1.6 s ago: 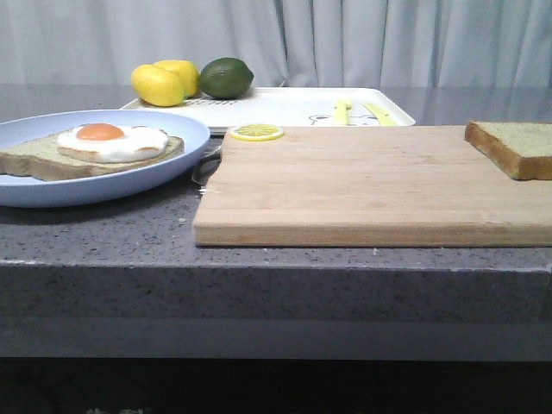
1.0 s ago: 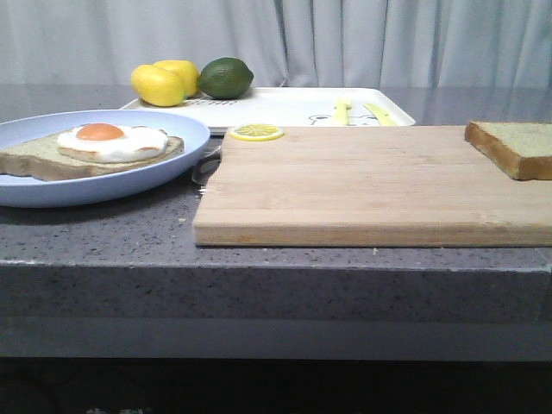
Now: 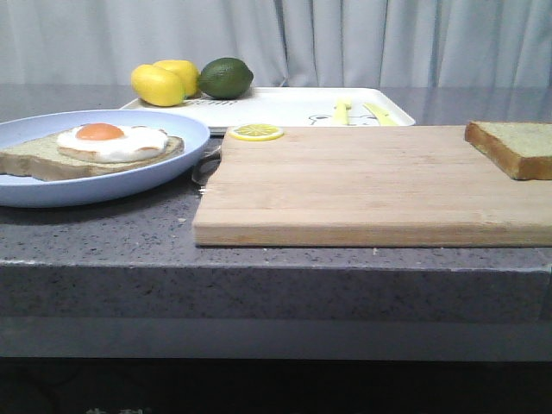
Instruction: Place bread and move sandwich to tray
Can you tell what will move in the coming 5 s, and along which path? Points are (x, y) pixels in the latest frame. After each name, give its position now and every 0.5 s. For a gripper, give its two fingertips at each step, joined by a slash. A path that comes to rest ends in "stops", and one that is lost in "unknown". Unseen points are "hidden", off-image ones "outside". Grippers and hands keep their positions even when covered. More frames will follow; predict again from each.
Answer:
plain bread slice: (533, 149) (533, 149) (533, 149) (533, 149) (533, 149) (533, 149) (533, 149) (533, 146) (473, 66) (242, 21) (93, 79)
robot's right gripper: outside outside outside outside outside outside outside outside outside outside (145, 61)/(151, 72)

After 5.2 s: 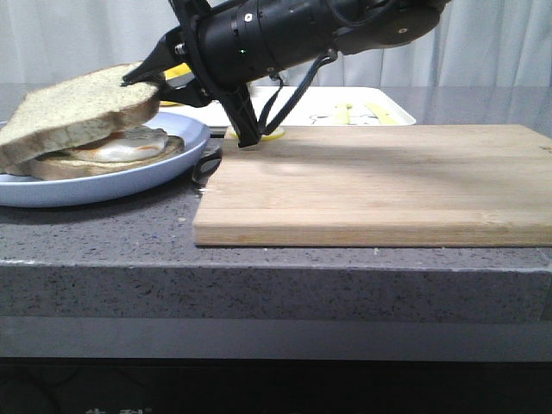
robot's right gripper: (145, 82)/(154, 98) (155, 81)/(171, 108) (219, 62)/(226, 71) (399, 76)/(399, 76) outside outside outside outside stops

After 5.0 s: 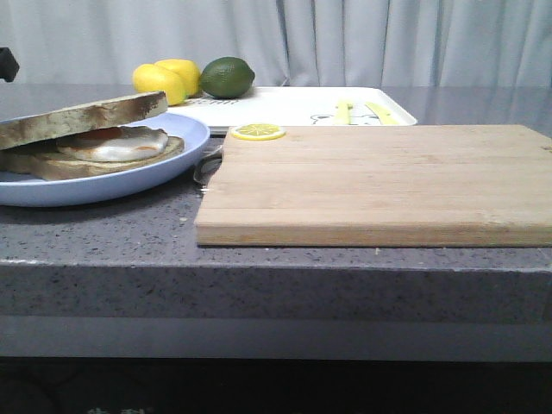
plain bread slice: (74, 121) (65, 87) (151, 22) (225, 48) (243, 73) (247, 77) stops
light blue plate: (85, 158) (64, 124) (153, 56) (227, 78) (246, 99) (250, 103) stops
bread slice with egg: (88, 158) (73, 136) (163, 59) (233, 74) (250, 95) (253, 97) stops
fried egg: (112, 143) (90, 126) (185, 53) (251, 69) (269, 89) (272, 93) stops
robot's left gripper: outside outside (88, 32)/(90, 31) (170, 67)/(172, 66) (188, 102)/(190, 100) (184, 97)/(201, 84) (178, 52)/(183, 48) (126, 9)/(126, 9) (9, 81)/(9, 81) outside outside

